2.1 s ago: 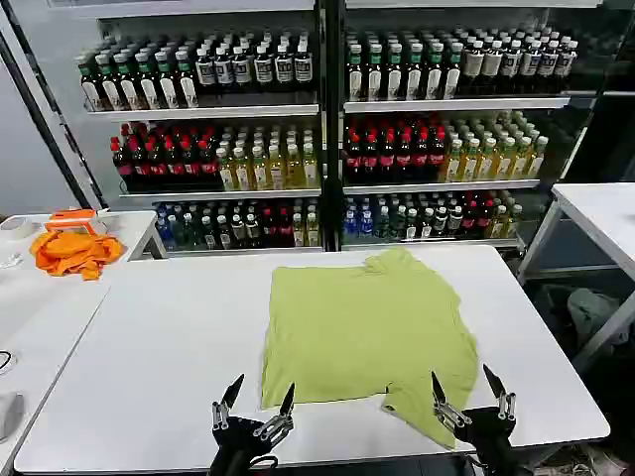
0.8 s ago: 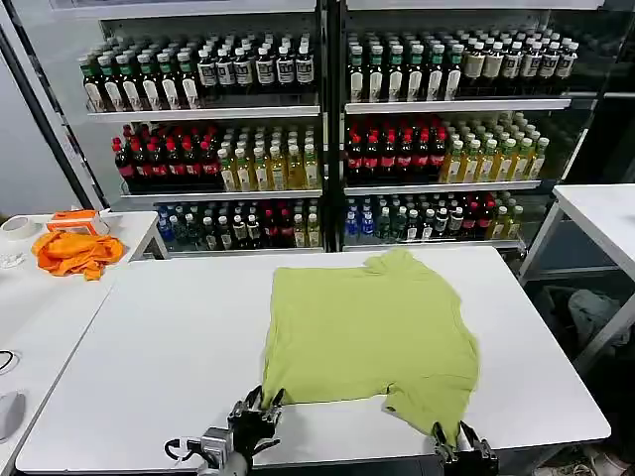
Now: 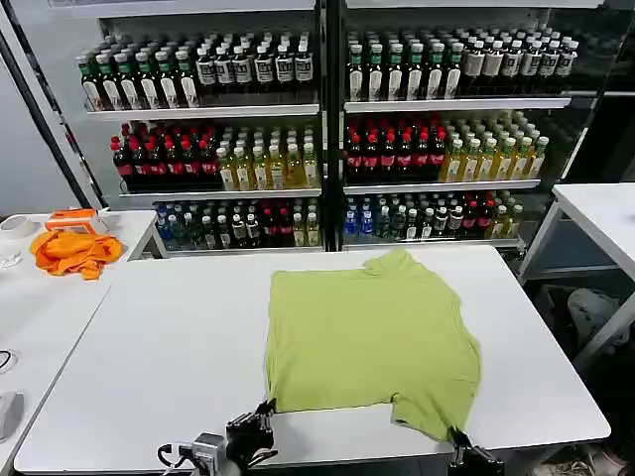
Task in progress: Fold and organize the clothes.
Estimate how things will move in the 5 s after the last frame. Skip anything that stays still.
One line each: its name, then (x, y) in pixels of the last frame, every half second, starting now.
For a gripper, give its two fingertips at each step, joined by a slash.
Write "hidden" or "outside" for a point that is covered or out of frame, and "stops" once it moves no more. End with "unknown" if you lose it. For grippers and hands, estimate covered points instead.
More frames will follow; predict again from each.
light green T-shirt: (372, 340) (369, 343) (368, 336) (366, 324) (363, 320) (363, 319) (366, 319) (367, 320) (369, 323) (368, 339) (364, 364)
robot's left gripper: (273, 399)/(273, 399) (265, 385)/(265, 385) (268, 374)/(268, 374) (276, 352)/(277, 352) (278, 337)/(280, 338) (263, 331)/(294, 336) (258, 340)/(290, 344) (273, 349)/(273, 349) (274, 354)/(274, 354) (267, 371)/(268, 371) (252, 397)/(253, 397)
robot's right gripper: (455, 422)/(455, 422) (466, 395)/(466, 395) (466, 364)/(466, 364) (463, 333)/(463, 333) (448, 319)/(448, 319) (421, 326)/(452, 314) (444, 347)/(477, 339) (468, 360)/(468, 360) (470, 366)/(470, 366) (473, 380)/(473, 380) (463, 407)/(486, 402)

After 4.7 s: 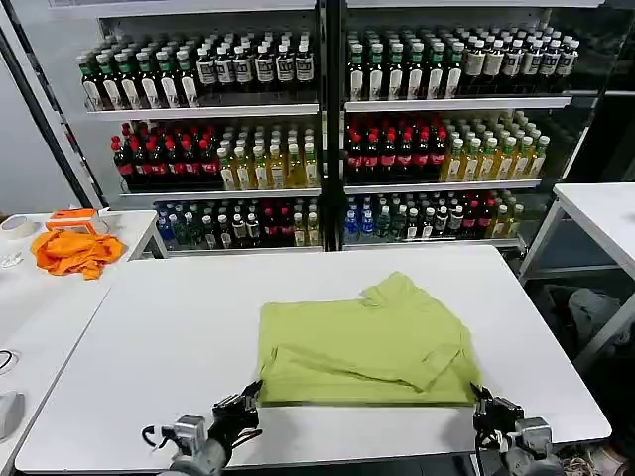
light green T-shirt: (367, 348) (361, 374) (362, 377) (363, 380) (363, 380) (361, 377) (359, 375) (359, 372) (359, 370) (359, 380) (359, 386)
robot's left gripper: (259, 381)/(260, 381) (235, 410)/(271, 416) (212, 390)/(249, 396) (219, 352)/(252, 355) (234, 333)/(265, 335) (253, 330)/(254, 330) (254, 333)/(255, 333) (255, 325)/(256, 325) (252, 322)/(252, 322) (251, 338)/(252, 338) (250, 367)/(258, 368)
robot's right gripper: (475, 389)/(475, 389) (458, 412)/(496, 402) (463, 379)/(502, 369) (423, 323)/(455, 317) (391, 303)/(419, 297) (391, 301)/(391, 301) (389, 303)/(389, 303) (394, 297)/(394, 297) (407, 293)/(407, 293) (430, 322)/(430, 322) (442, 352)/(442, 352)

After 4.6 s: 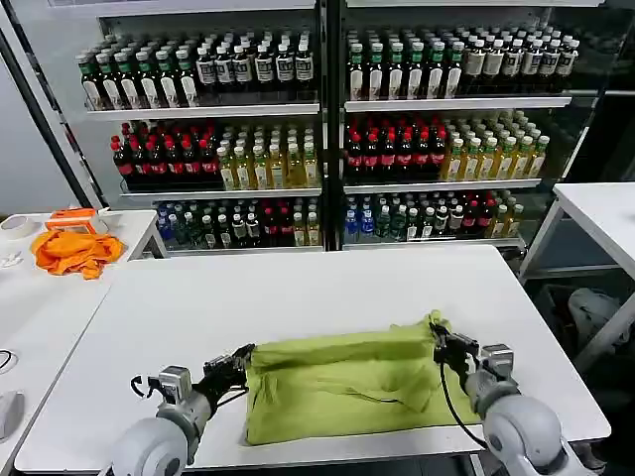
light green T-shirt: (359, 383) (359, 387) (359, 390) (359, 392) (360, 392) (345, 390) (282, 382) (260, 378) (282, 379) (294, 380) (297, 381)
robot's left gripper: (252, 344)/(253, 344) (239, 369)/(270, 374) (235, 370)/(269, 373) (252, 379)/(265, 377) (266, 389)/(267, 389) (253, 382)/(254, 382) (175, 356)/(176, 356) (169, 332)/(169, 331) (252, 332)/(253, 331) (304, 349)/(330, 340) (318, 354)/(347, 349)
robot's right gripper: (434, 328)/(434, 328) (425, 358)/(459, 353) (431, 371)/(467, 366) (433, 381)/(469, 376) (433, 380)/(469, 375) (435, 378)/(471, 373) (437, 372)/(473, 368) (440, 373)/(476, 368) (440, 372)/(476, 367) (440, 369)/(475, 364) (439, 367)/(474, 361)

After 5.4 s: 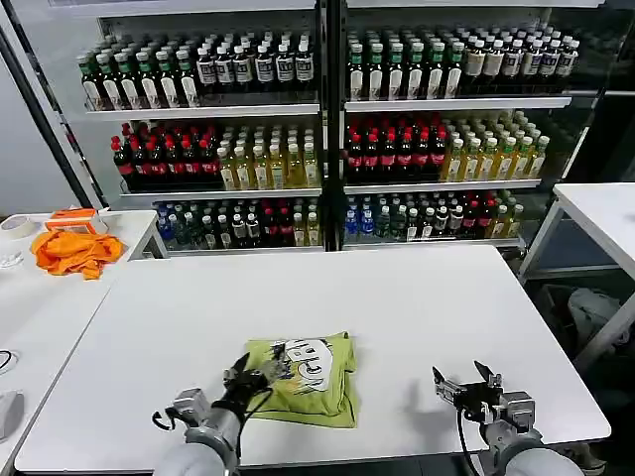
light green T-shirt: (297, 381) (297, 381) (299, 380) (288, 377) (210, 351) (191, 337) (237, 340) (279, 337) (321, 335) (346, 333) (345, 332)
robot's left gripper: (258, 351)/(287, 344) (241, 362)/(269, 353) (262, 360)/(263, 359) (261, 353)/(261, 352) (189, 330)/(190, 330) (168, 309)/(169, 308) (274, 325)/(275, 325) (347, 316)/(366, 323) (357, 294)/(389, 299) (272, 298)/(304, 294) (225, 325)/(258, 318)
robot's right gripper: (436, 368)/(471, 362) (437, 369)/(473, 364) (437, 371)/(473, 366) (437, 370)/(473, 366) (438, 365)/(474, 361) (441, 367)/(477, 363) (450, 368)/(487, 364) (453, 363)/(490, 359) (436, 350)/(471, 347) (392, 335)/(422, 337) (386, 321)/(386, 321)

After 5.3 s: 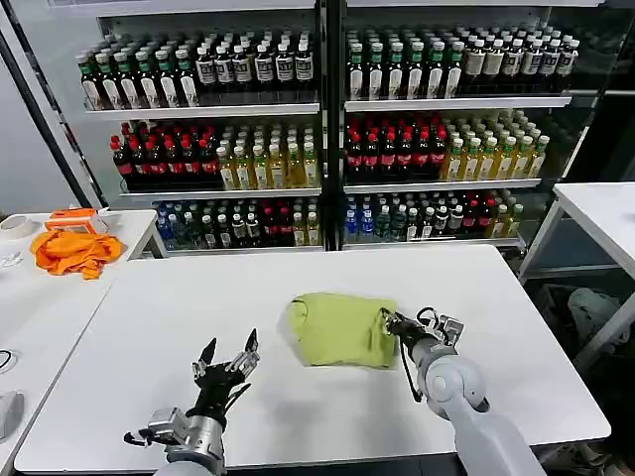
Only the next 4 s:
robot's left gripper: (218, 335)/(251, 327) (230, 347)/(265, 342) (267, 355)/(303, 359) (290, 360)/(323, 367) (288, 347)/(320, 354) (270, 331)/(305, 336) (254, 330)/(291, 334) (222, 327)/(261, 326) (211, 332)/(251, 331)
robot's right gripper: (387, 312)/(387, 312) (380, 299)/(406, 303) (397, 302)/(426, 302) (423, 308)/(455, 308) (433, 310)/(467, 309) (436, 312)/(470, 311) (437, 313)/(471, 311) (442, 316)/(481, 312) (441, 326)/(482, 320)

